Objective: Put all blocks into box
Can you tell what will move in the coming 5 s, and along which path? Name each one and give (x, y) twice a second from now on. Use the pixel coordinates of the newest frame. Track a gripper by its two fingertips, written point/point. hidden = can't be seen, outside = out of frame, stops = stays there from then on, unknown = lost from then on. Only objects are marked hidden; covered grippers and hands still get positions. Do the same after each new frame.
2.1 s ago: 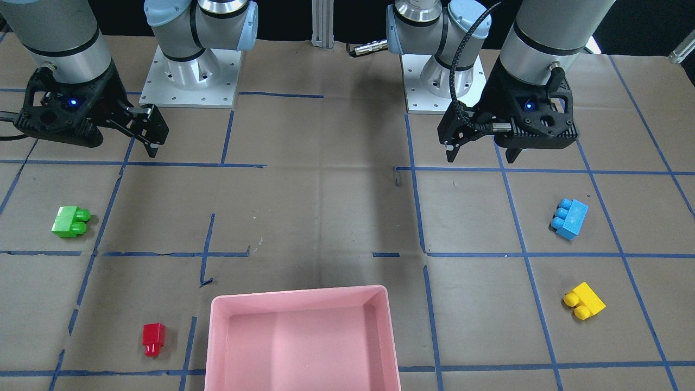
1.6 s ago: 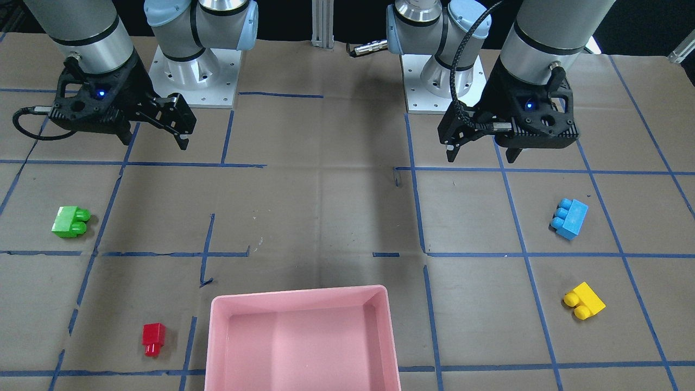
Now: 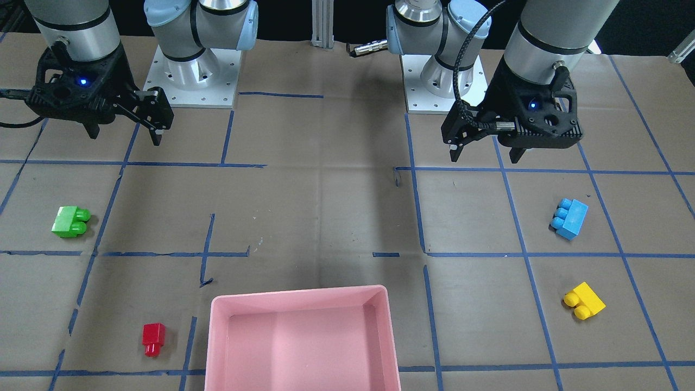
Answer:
blue block: (569, 218) (569, 218) (569, 218) (569, 218) (569, 218) (569, 218) (569, 220) (570, 222) (578, 225) (592, 228) (586, 240)
robot's left gripper: (511, 161)/(457, 159) (589, 175)/(536, 165) (667, 178)/(618, 162) (656, 200)/(612, 184) (615, 218)/(577, 202) (593, 227)/(558, 210) (586, 233)/(553, 216) (580, 236)/(550, 220) (577, 235)/(554, 223) (584, 235)/(561, 223) (609, 248)/(582, 236)
robot's right gripper: (157, 144)/(100, 138) (152, 144)/(95, 140) (92, 130)/(36, 126) (72, 143)/(21, 144) (74, 169)/(29, 174) (73, 194)/(32, 198) (73, 214)/(32, 216) (84, 221)/(43, 222) (91, 224)/(50, 226) (91, 224)/(51, 226) (88, 223)/(61, 225)

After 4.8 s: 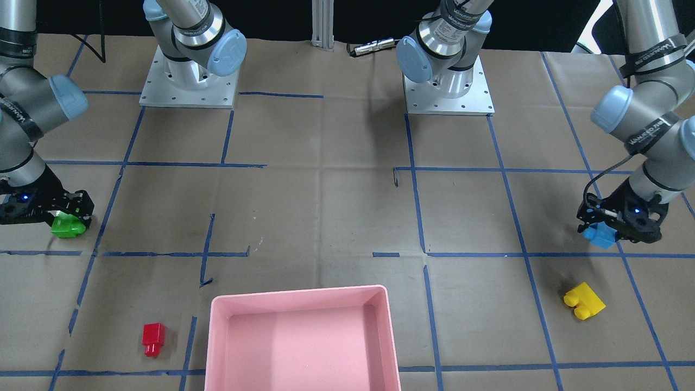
green block: (68, 224) (47, 219) (25, 214) (8, 214) (5, 227) (17, 243) (113, 278) (209, 313) (279, 344) (306, 368) (265, 378)
blue block: (602, 230) (548, 264) (495, 298) (440, 328) (378, 347) (326, 364) (327, 365) (328, 366) (331, 367) stops
robot's left gripper: (602, 241)/(577, 230) (607, 264)/(576, 254) (539, 309)/(504, 306) (417, 366)/(381, 369) (355, 383)/(321, 385) (357, 378)/(307, 380) (416, 352)/(359, 355) (502, 304)/(445, 301) (548, 248)/(495, 242) (631, 254)/(582, 254) (677, 278)/(639, 292)
robot's right gripper: (88, 224)/(57, 226) (85, 214)/(58, 216) (52, 208)/(22, 210) (15, 218)/outside outside (25, 242)/outside (96, 244)/(52, 247) (231, 290)/(190, 295) (320, 339)/(280, 344) (335, 341)/(281, 349) (297, 338)/(236, 346)

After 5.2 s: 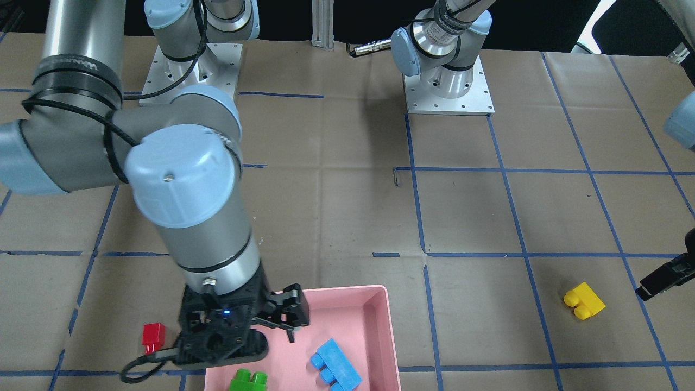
yellow block: (584, 301) (584, 301) (584, 301) (584, 301) (584, 301) (577, 307) (563, 320) (545, 334) (459, 351) (374, 368) (350, 366)
red block: (153, 339) (153, 339) (153, 339) (153, 339) (153, 339) (151, 339) (146, 340) (140, 337) (121, 293) (102, 249) (126, 241)
robot's left gripper: (670, 281)/(639, 302) (631, 286)/(609, 312) (601, 288)/(580, 312) (591, 290)/(569, 313) (586, 294)/(570, 311) (593, 298)/(579, 313) (606, 310)/(588, 323) (549, 326)/(520, 333) (425, 340)/(390, 339) (367, 359)/(335, 358) (372, 358)/(324, 356)
robot's right gripper: (255, 325)/(196, 333) (152, 292)/(94, 298) (157, 298)/(106, 306) (168, 326)/(122, 334) (171, 332)/(128, 340) (172, 329)/(133, 335) (167, 329)/(141, 333) (152, 330)/(134, 332) (129, 295)/(110, 298) (117, 239)/(97, 241) (120, 218)/(99, 220)

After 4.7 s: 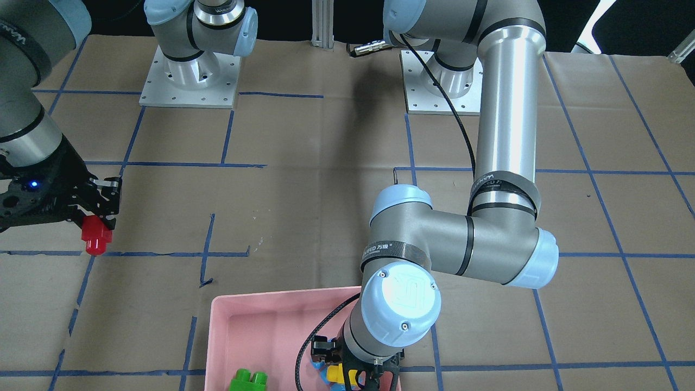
yellow block: (344, 374) (354, 362) (363, 350) stops
red block: (96, 234) (143, 245) (191, 256) (212, 281) (232, 307) (249, 329) stops
robot's left gripper: (364, 361)/(330, 360) (386, 349)/(333, 347) (481, 288)/(425, 286) (524, 204)/(469, 202) (514, 166)/(461, 165) (505, 157)/(451, 157) stops
robot's right gripper: (114, 228)/(93, 230) (138, 219)/(117, 220) (212, 252)/(192, 252) (264, 307)/(245, 308) (274, 325)/(248, 327) (282, 319)/(231, 323) (263, 289)/(209, 294) (222, 238)/(163, 244) (210, 159)/(152, 162) (215, 129)/(161, 129) (205, 127)/(152, 124)

